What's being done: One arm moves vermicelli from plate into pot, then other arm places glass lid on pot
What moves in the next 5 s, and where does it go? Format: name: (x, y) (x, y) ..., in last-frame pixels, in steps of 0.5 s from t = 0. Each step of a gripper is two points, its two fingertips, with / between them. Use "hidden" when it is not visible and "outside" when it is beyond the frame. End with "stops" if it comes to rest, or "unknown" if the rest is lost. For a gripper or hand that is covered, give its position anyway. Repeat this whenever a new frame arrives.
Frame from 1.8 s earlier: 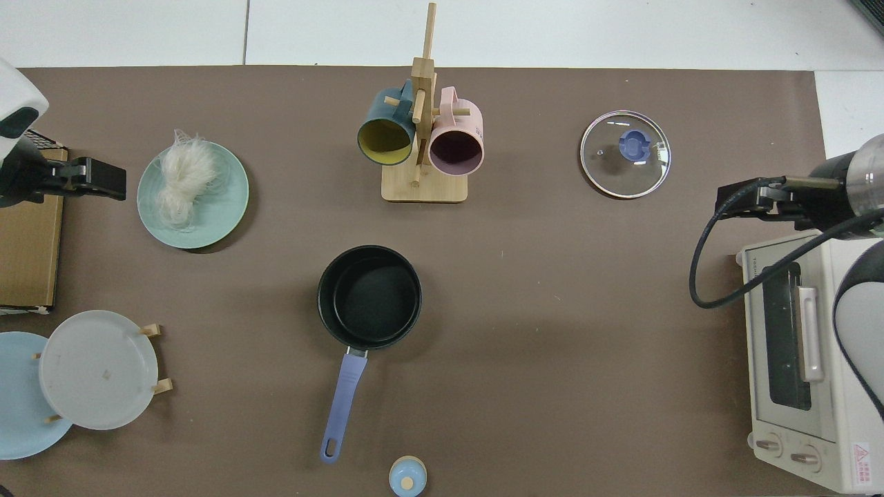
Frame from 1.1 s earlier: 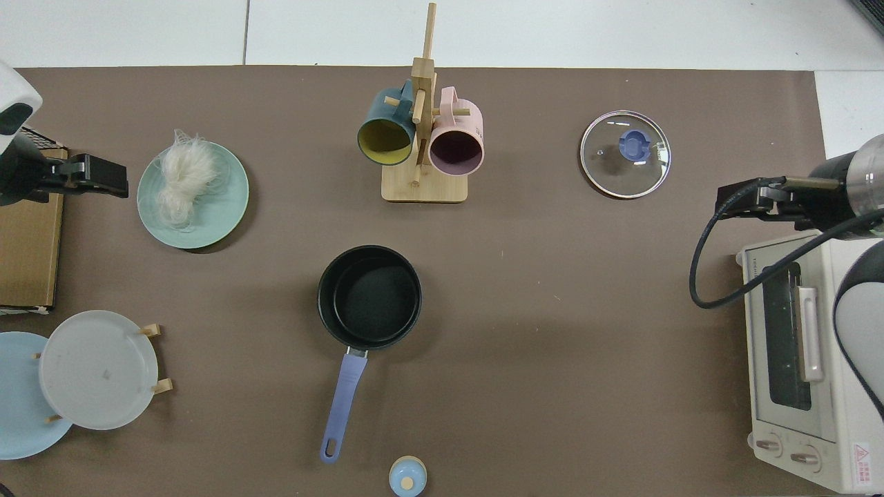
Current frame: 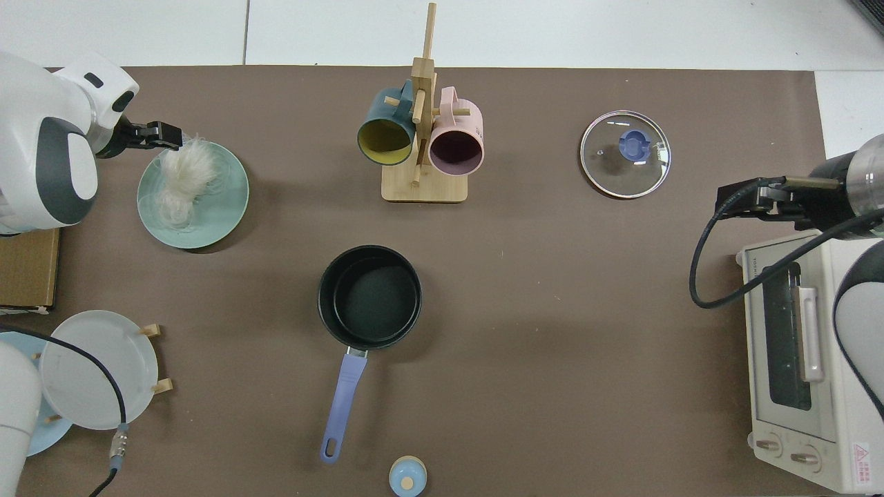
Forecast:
white vermicelli bundle: (184, 181) (184, 181) (181, 185) (174, 182) (154, 185) (199, 211) (321, 256) (360, 286) (368, 295) stops
robot's left gripper: (174, 145)/(118, 149) (200, 162)/(148, 164) (215, 174)/(165, 173) (209, 173)/(181, 172) (183, 167)/(157, 166) (224, 209)/(197, 211) (351, 236)/(325, 241) (380, 270)/(356, 275) (382, 284)/(360, 288) (375, 261)/(322, 271) (230, 201)/(166, 202)
robot's right gripper: (800, 222)/(724, 212) (800, 222)/(724, 212) (800, 222)/(724, 212) (800, 222)/(724, 212) (811, 223)/(735, 211) (812, 213)/(737, 201) (729, 138)/(669, 128) (678, 126)/(627, 120) (667, 138)/(619, 134) (659, 145)/(615, 142) (655, 138)/(624, 135)

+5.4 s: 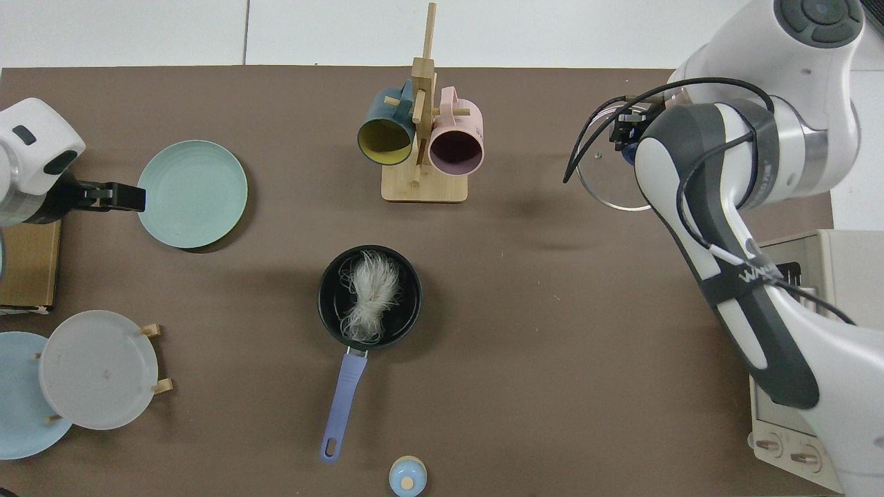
glass lid with blue knob: (630, 157) (537, 247) hidden (367, 294) (367, 294) (368, 294) (370, 294) (373, 294) (372, 295) hidden hidden
robot's left gripper: (140, 205)/(74, 204) (88, 211)/(12, 213) (86, 221)/(8, 225) stops
robot's right gripper: (659, 149)/(622, 145) (567, 244)/(526, 238) (427, 284)/(389, 279) (377, 289)/(341, 284) (378, 286)/(343, 282) (383, 287)/(348, 283) (383, 287)/(348, 283) (388, 289)/(353, 284) (387, 294)/(353, 290) (390, 291)/(355, 285) (395, 288)/(356, 281)

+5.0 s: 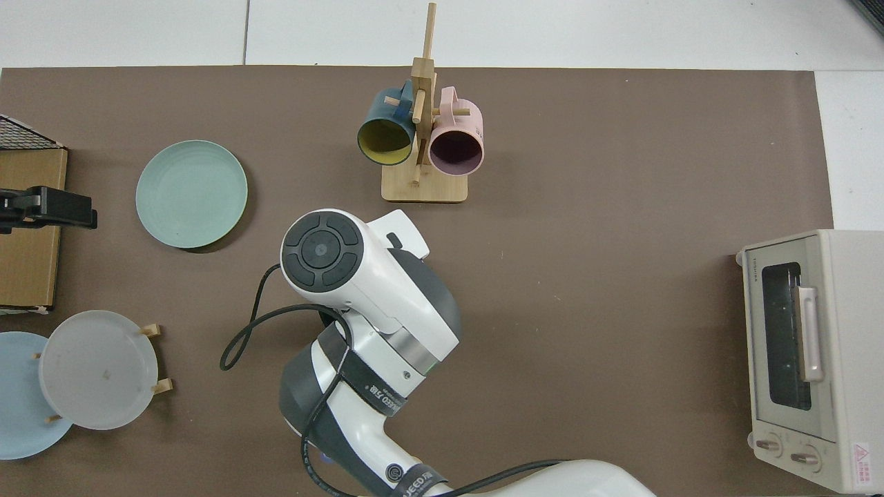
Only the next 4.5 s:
robot's right gripper: (394, 289)/(356, 281) (414, 268)/(366, 257) (405, 236)/(391, 231) (402, 254)/(401, 253) (404, 261)/(403, 261) (406, 267)/(406, 267) (406, 268)/(405, 267) (408, 270)/(407, 270) (409, 271)/(406, 270) (453, 247)/(412, 233)

